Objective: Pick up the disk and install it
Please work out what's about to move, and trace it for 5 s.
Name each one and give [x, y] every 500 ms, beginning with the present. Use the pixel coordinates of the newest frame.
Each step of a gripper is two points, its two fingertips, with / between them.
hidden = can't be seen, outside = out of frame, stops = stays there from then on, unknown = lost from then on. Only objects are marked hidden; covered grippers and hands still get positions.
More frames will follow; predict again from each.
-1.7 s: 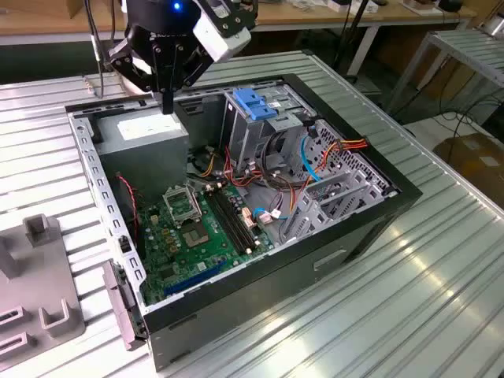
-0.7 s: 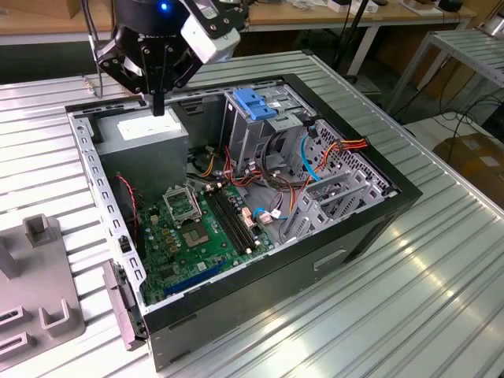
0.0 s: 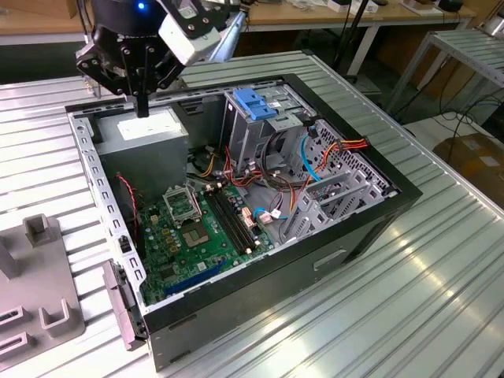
gripper: [148, 117]/[147, 117] [133, 120]/[133, 120] [121, 122]/[121, 122] [110, 124]/[109, 124] [98, 127]/[98, 127] [84, 129]/[83, 129] [69, 131]/[69, 131] [53, 133]/[53, 133] [33, 136]/[33, 136] [13, 138]/[13, 138] outside

